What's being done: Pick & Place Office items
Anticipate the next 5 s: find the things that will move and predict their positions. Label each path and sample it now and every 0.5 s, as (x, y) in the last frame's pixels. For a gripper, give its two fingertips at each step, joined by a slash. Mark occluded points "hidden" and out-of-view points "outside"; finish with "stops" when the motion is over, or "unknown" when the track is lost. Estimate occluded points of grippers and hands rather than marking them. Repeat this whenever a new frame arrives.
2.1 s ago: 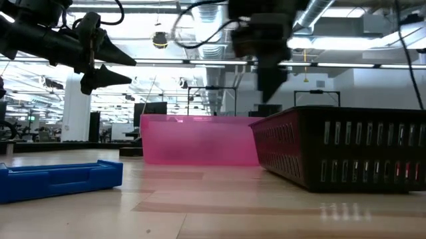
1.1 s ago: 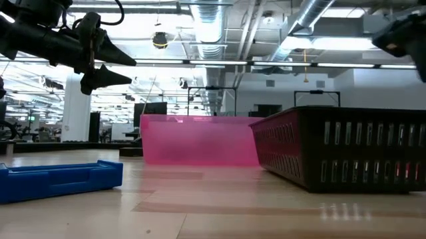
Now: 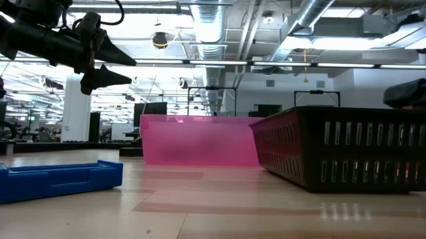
small pink item: hidden hidden hidden (254, 73) (236, 105) hidden hidden hidden hidden hidden hidden
robot's right gripper: outside outside outside (267, 66)/(269, 74) (228, 109)/(232, 113) (226, 124)/(227, 125) (225, 127)/(225, 127) (226, 127)/(226, 127) (223, 126)/(224, 126) (242, 101)/(249, 104) (305, 103)/(317, 103)

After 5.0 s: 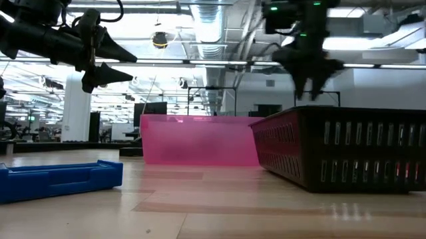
robot's right gripper: (298, 101)/(310, 102) (386, 116)/(409, 116) (422, 142)/outside outside outside outside outside (425, 157)/outside (291, 82)/(302, 89) (232, 69)/(237, 80) (216, 101)/(217, 110)

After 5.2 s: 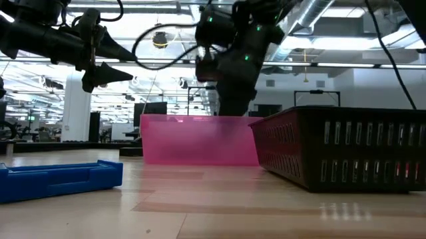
robot's left gripper: (134, 77)/(137, 60) (134, 77)/(137, 60) (134, 77)/(137, 60) (134, 77)/(137, 60) (134, 76)/(138, 60) (137, 39)/(137, 17) (135, 17)/outside (146, 38)/(144, 11) (147, 36)/(143, 9) stops
robot's right gripper: (219, 133)/(220, 136) (219, 131)/(221, 135) (209, 96)/(211, 103) (252, 89)/(256, 97) (317, 69)/(318, 80) (383, 84)/(383, 92) outside/(409, 98) outside/(393, 115) outside/(398, 149) outside/(407, 169) (395, 162)/(385, 161)

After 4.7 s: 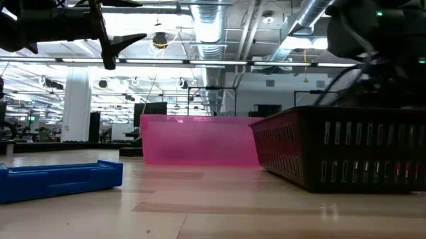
red plastic box: (407, 170) (407, 170) (407, 170) (407, 170) (407, 170) (407, 170) (407, 170) (407, 170) (405, 167) hidden (293, 48)
robot's left gripper: (147, 33)/(142, 6) (147, 33)/(142, 6) (147, 31)/(142, 3) (145, 19)/outside (145, 15)/outside stops
robot's right gripper: outside/(398, 167) (391, 155)/(388, 155) (356, 112)/(377, 117) (382, 130)/outside (392, 139)/outside (389, 166)/outside (389, 171)/outside (391, 170)/outside (386, 164)/(413, 167) (313, 82)/(331, 91) (288, 40)/(292, 55)

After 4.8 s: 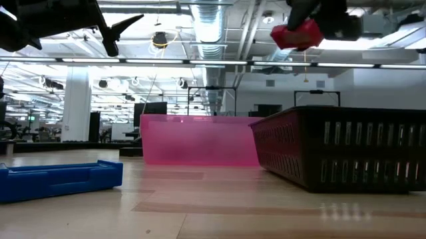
red plastic box: (297, 35) (288, 67) (287, 88) (297, 102) hidden hidden hidden hidden hidden hidden hidden
robot's right gripper: (290, 33)/(299, 50) (288, 65)/(288, 79) (294, 89)/(286, 99) (303, 105)/(293, 113) (304, 122)/(295, 128) (291, 111)/(288, 121) (261, 29)/(271, 46) (247, 77)/(259, 86) (237, 109)/(249, 111) (231, 138)/(243, 137) (233, 138)/(245, 138)

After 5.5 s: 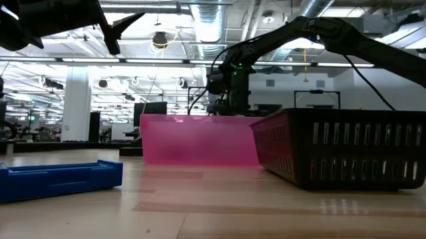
red-framed box with pale face: hidden hidden hidden hidden hidden hidden hidden (263, 85) (291, 63) (313, 72) (336, 82)
robot's right gripper: (229, 140)/(242, 141) (232, 140)/(246, 141) (234, 140)/(248, 141) (238, 150)/(253, 151) (236, 151)/(251, 153) (238, 152)/(247, 152) (246, 142)/(248, 142) (259, 85)/(262, 86) (318, 54)/(321, 58) (379, 44)/(378, 51) (364, 102)/(359, 105)

